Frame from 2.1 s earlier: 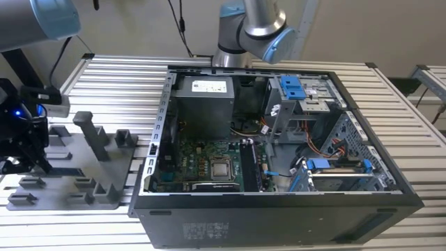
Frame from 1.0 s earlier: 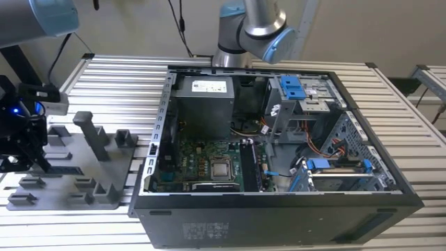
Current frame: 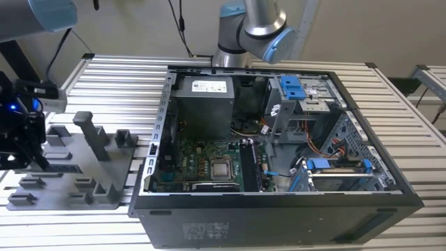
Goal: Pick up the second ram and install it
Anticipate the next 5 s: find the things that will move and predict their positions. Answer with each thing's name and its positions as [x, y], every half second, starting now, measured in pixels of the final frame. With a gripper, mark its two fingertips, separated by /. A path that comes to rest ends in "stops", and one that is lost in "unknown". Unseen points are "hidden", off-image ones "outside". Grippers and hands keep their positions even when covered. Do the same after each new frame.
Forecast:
RAM stick: [47, 168] [46, 167] [45, 166] [44, 165] [43, 164] [43, 164] [41, 162] [40, 161] [39, 160] stops
gripper: [43, 169]/[42, 171] [42, 168]/[41, 170] [41, 167]/[40, 169] [40, 166]/[39, 168] [40, 165]/[39, 167] [39, 165]/[38, 166] [38, 164]/[37, 165] [37, 163]/[36, 164] [36, 162]/[35, 163] stops

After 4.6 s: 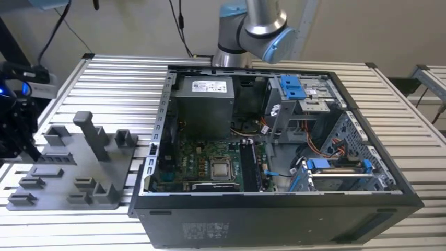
RAM stick: [38, 159] [37, 158] [36, 157] [35, 156] [33, 155] [31, 152] [29, 150] [27, 148] [26, 146] [24, 144] [23, 142]
gripper: [35, 160]/[34, 162] [34, 160]/[33, 161] [33, 159]/[32, 161] [32, 158]/[31, 159] [31, 156]/[30, 158] [29, 153]/[27, 155] [27, 151]/[26, 153] [25, 149]/[24, 151] [23, 147]/[22, 149] [22, 146]/[20, 148] [20, 144]/[18, 146]

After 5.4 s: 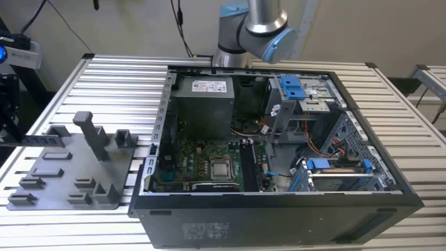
RAM stick: [21, 140] [19, 139] [17, 137] [16, 136] [14, 134] [12, 132] [10, 130] [8, 128] [6, 126] [3, 123] [1, 120]
gripper: [18, 142]/[17, 144] [16, 140]/[15, 142] [15, 138]/[13, 140] [13, 137]/[12, 139] [12, 135]/[10, 137] [10, 133]/[9, 135] [9, 132]/[7, 134] [7, 130]/[5, 132] [5, 127]/[3, 129] [2, 124]/outside outside

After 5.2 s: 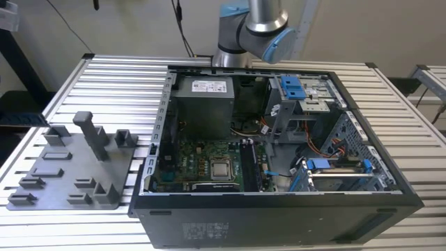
RAM stick: [0, 119] [0, 117] [0, 114] [0, 110] [0, 107] [0, 104] [0, 101] [0, 99] stops

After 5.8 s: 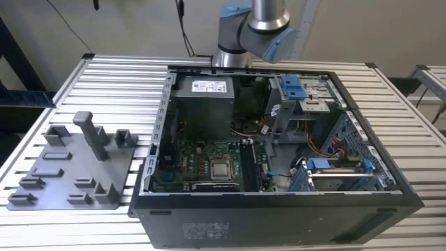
RAM stick: [1, 98] [7, 98] [14, 98] [19, 98] [26, 98] [32, 98] [39, 98] [46, 98] [54, 98] [61, 98] [68, 98]
gripper: outside [6, 100]/[4, 101] [13, 99]/[11, 101] [19, 99]/[17, 101] [25, 99]/[23, 101] [32, 99]/[30, 101] [38, 99]/[37, 101] [45, 99]/[43, 101] [52, 99]/[50, 101] [59, 99]/[58, 101] [66, 99]/[65, 101]

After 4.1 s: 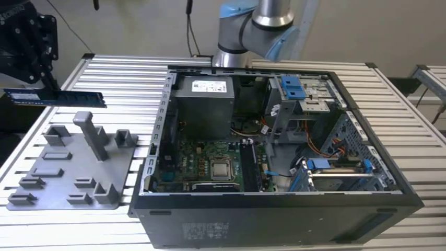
RAM stick: [55, 98] [62, 98] [69, 98] [76, 98] [83, 98] [90, 98] [96, 98] [103, 98] [109, 98] [116, 98] [121, 98]
gripper: [53, 99]/[52, 101] [60, 99]/[59, 101] [67, 99]/[66, 101] [74, 99]/[73, 101] [81, 99]/[80, 101] [88, 99]/[87, 101] [94, 99]/[93, 101] [101, 99]/[100, 101] [107, 99]/[106, 101] [115, 99]/[114, 101] [122, 99]/[121, 101]

